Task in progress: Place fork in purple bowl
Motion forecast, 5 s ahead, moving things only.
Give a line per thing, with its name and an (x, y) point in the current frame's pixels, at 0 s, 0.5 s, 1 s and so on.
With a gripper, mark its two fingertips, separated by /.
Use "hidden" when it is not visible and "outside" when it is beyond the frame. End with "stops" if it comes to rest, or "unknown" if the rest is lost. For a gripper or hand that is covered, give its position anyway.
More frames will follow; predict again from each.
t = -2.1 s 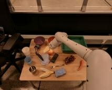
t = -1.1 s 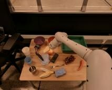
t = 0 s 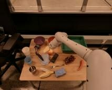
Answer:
dark rectangular eraser: (54, 58) (54, 58) (54, 58) (54, 58) (54, 58) (54, 58) (54, 58) (54, 58) (54, 58) (58, 53) (58, 53)
blue sponge: (60, 72) (60, 72) (60, 72) (60, 72) (60, 72) (60, 72) (60, 72) (60, 72) (60, 72) (59, 75) (59, 75)
robot's right gripper: (44, 52)/(52, 50) (47, 54)/(54, 50) (52, 58)/(59, 53) (55, 60)/(62, 55) (55, 61)/(62, 55) (55, 64)/(62, 58) (56, 67)/(63, 60) (56, 68)/(62, 62) (58, 66)/(61, 63) (59, 65)/(59, 64) (59, 64)/(59, 64)

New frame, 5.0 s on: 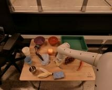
metal fork: (58, 65) (58, 59) (59, 50) (56, 43) (50, 41) (47, 41) (45, 41) (42, 40) (40, 39) (40, 41) (44, 48)
robot's right gripper: (59, 64)/(59, 64) (59, 59)/(60, 59) (60, 50)/(61, 50) (57, 44)/(58, 44) (49, 41)/(50, 41) (49, 41)/(49, 41) (48, 41)/(48, 41) (43, 40)/(43, 40) (42, 41)/(44, 39) (39, 42)/(44, 37) (39, 41)/(43, 37)

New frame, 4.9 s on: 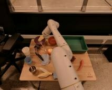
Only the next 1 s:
metal fork: (44, 48) (47, 48) (47, 48)

